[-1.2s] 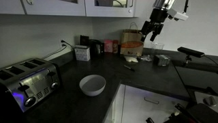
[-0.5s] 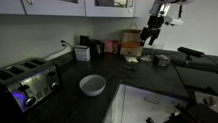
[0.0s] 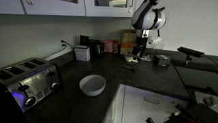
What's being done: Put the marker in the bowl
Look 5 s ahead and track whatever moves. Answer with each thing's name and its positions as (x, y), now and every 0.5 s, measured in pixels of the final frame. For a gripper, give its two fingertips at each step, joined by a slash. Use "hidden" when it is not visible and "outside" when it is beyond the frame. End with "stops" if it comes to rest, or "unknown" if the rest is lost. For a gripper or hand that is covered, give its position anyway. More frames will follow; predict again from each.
black and grey marker: (129, 68) (129, 68) (129, 68) (129, 68) (130, 68) (121, 66) (108, 70) (100, 78) (95, 82) (92, 84) (88, 86)
white bowl: (93, 85) (93, 85) (93, 85) (93, 85) (93, 85) (93, 85) (93, 85) (88, 86) (83, 87) stops
gripper: (140, 57)/(135, 60) (134, 62)/(129, 64) (131, 63)/(126, 66) (128, 64)/(125, 67) (126, 66)/(125, 66) (118, 64)/(117, 64) (102, 66)/(102, 66) (94, 77)/(93, 78) (88, 81)/(88, 82) (85, 81)/(85, 82) (76, 78)/(76, 79)

